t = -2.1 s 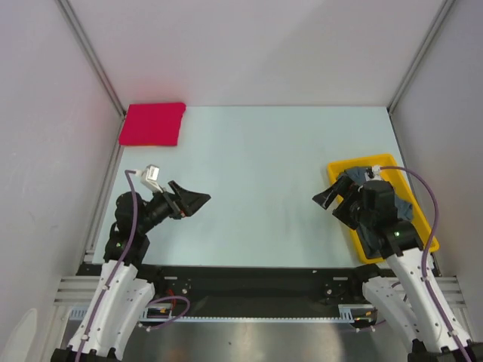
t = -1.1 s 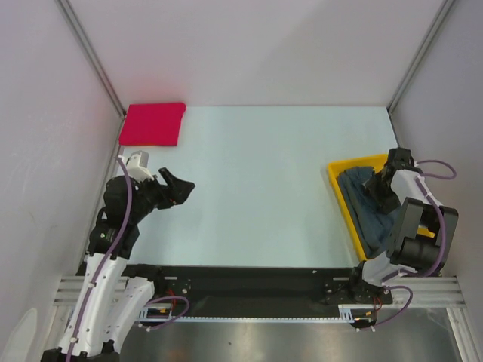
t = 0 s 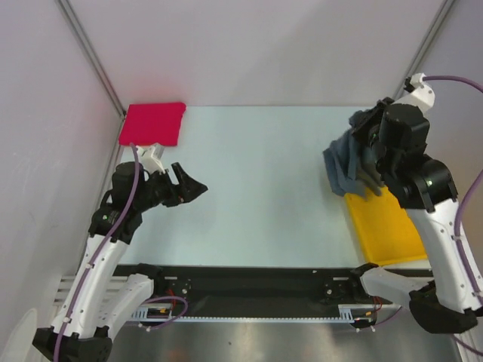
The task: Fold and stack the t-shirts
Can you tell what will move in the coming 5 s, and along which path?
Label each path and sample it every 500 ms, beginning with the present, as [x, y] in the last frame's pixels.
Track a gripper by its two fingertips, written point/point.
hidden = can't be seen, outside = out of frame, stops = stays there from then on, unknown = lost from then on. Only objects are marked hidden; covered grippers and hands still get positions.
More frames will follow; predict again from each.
grey-blue t-shirt: [356, 157] [241, 214] [240, 214] [240, 215] [245, 197] [263, 162] [273, 159] [252, 176] [234, 191] [233, 191] [257, 186]
robot's left gripper: [190, 191]/[206, 187] [175, 197]/[193, 188] [187, 196]/[205, 185] [199, 178]/[213, 170] [208, 161]/[208, 161] [193, 117]/[193, 117] [188, 140]/[188, 140] [165, 195]/[165, 195] [167, 197]/[167, 197] [167, 188]/[167, 188] [133, 192]/[133, 192]
robot's right gripper: [360, 115]/[360, 115] [255, 174]/[273, 172] [259, 175]/[275, 177] [256, 171]/[269, 176] [260, 159]/[260, 159] [312, 102]/[312, 102] [284, 76]/[284, 76] [245, 175]/[261, 173] [300, 203]/[306, 204] [294, 208]/[297, 209] [312, 140]/[312, 140]

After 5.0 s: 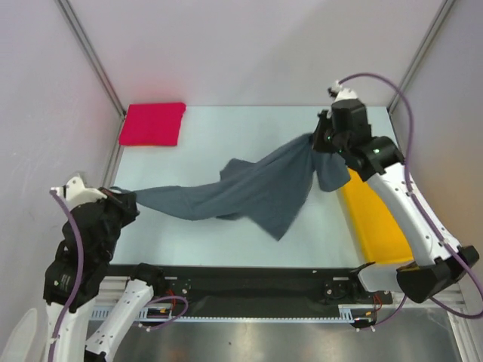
grey-blue t-shirt: [257, 186] [234, 190] [232, 194] [232, 194] [232, 194] [231, 190] [228, 137] [221, 92] [207, 140] [205, 147] [224, 176]
robot's left gripper: [133, 192]/[133, 192] [140, 169]/[140, 169] [149, 176]/[149, 176] [152, 176]/[152, 176] [154, 176]/[154, 176] [152, 174]/[152, 174] [129, 99]/[129, 99] [80, 8]/[80, 8] [103, 110]/[103, 110] outside [46, 44]/[46, 44]
robot's right gripper: [312, 139]/[312, 139] [282, 129]/[299, 129] [280, 173]/[295, 175] [281, 197]/[288, 201] [281, 200]/[285, 206] [281, 197]/[281, 197] [309, 44]/[309, 44] [342, 10]/[342, 10] [332, 79]/[332, 79] [378, 77]/[378, 77] [367, 60]/[367, 60]

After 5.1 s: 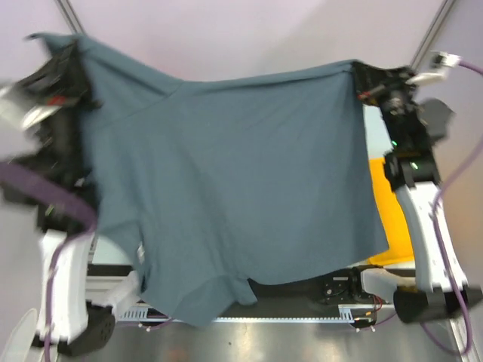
grey-blue t-shirt: [226, 179] [240, 183] [239, 179] [238, 178] [238, 178] [238, 178] [239, 175] [240, 172] stops
yellow plastic bin: [390, 210] [390, 210] [390, 210] [390, 210] [390, 210] [390, 210] [390, 210] [396, 211] [401, 211] stops
robot's left gripper: [77, 33]/[77, 33] [171, 84]/[171, 84] [179, 83]/[185, 83] [154, 93]/[177, 88] [188, 197]/[202, 194] [201, 234]/[208, 233] [204, 227]/[211, 224] [200, 203]/[211, 200] [186, 236]/[193, 233] [187, 258]/[196, 255] [190, 258]/[198, 255]
robot's right gripper: [355, 62]/[355, 62] [303, 107]/[303, 107] [292, 106]/[295, 109] [312, 121]/[324, 129] [288, 170]/[304, 173] [291, 184]/[307, 187] [306, 183]/[321, 187] [323, 191]/[336, 197] [329, 188]/[342, 195] [314, 192]/[328, 197] [313, 192]/[327, 198]

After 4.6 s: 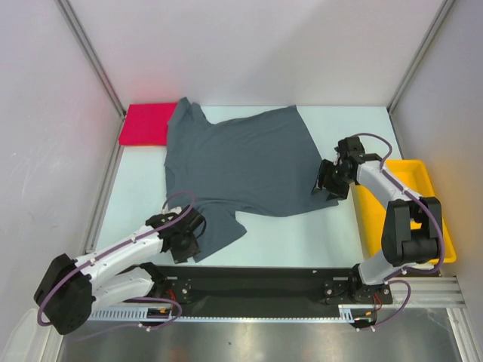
grey-blue t-shirt: [240, 170] [240, 170] [240, 169] [241, 167] [241, 164] [241, 162] [233, 150] [203, 176] [216, 228] [253, 223] [254, 211]
robot's left gripper: [187, 259]/[196, 255] [192, 258]/[196, 256] [196, 239]/[196, 239] [196, 220]/[196, 220] [195, 213]/[195, 213] [189, 202]/[189, 202] [165, 138]/[165, 138] outside [67, 77]/[67, 77] [200, 116]/[200, 116] [195, 103]/[195, 103]
robot's right gripper: [313, 193]/[327, 199] [314, 192]/[327, 198] [326, 194]/[334, 199] [331, 201]/[337, 205] [332, 201]/[337, 205] [333, 202]/[333, 202] [333, 163]/[333, 163] [386, 145]/[386, 145] [381, 137]/[381, 137] [333, 152]/[333, 152] [331, 138]/[331, 138]

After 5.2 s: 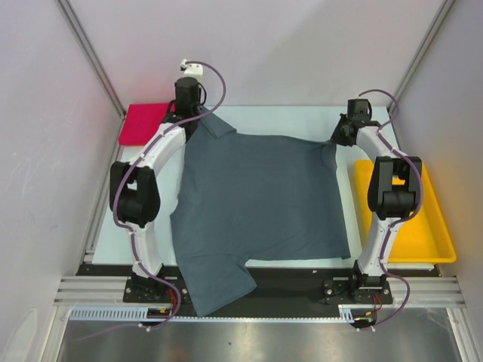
grey-blue t-shirt: [254, 205] [254, 203] [254, 206] [254, 206] [254, 208] [253, 213] [253, 218] stops
robot's left gripper: [187, 95]/[187, 95] [195, 87]/[195, 87] [200, 105]/[200, 105] [200, 106]/[200, 106] [180, 132]/[180, 132] [177, 157]/[177, 157] [173, 180]/[173, 180] [170, 191]/[170, 191] [169, 195]/[169, 195] [170, 200]/[170, 200] [171, 202]/[171, 202]
robot's right gripper: [334, 141]/[334, 141] [345, 142]/[345, 142] [340, 137]/[340, 137] [336, 138]/[336, 138] [332, 159]/[332, 159] [337, 165]/[337, 165] [337, 168]/[337, 168] [338, 174]/[338, 174] [339, 181]/[339, 181] [336, 179]/[336, 179] [341, 178]/[341, 178]

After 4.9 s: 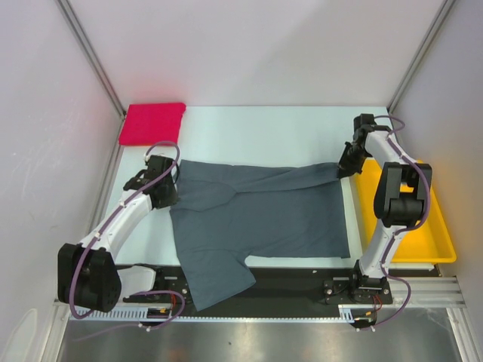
grey-blue t-shirt: [253, 221] [253, 221] [253, 221] [253, 221] [253, 221] [253, 221] [241, 216] [239, 215] [235, 214] stops
robot's left gripper: [171, 202]/[171, 202] [171, 203]/[171, 203] [171, 205]/[174, 204] [163, 170]/[183, 167] [173, 161]/[187, 161] [181, 165]/[185, 165] [167, 163]/[167, 163] [165, 163]/[165, 163] [158, 159]/[158, 159] [152, 153]/[166, 151] [196, 178]/[207, 179]
robot's right gripper: [340, 177]/[340, 177] [342, 179]/[342, 179] [341, 184]/[341, 184] [326, 173]/[337, 178] [326, 170]/[338, 174] [325, 172]/[337, 177] [325, 172]/[332, 176] [320, 170]/[328, 175] [320, 168]/[328, 173] [322, 192]/[327, 194] [314, 200]/[319, 202]

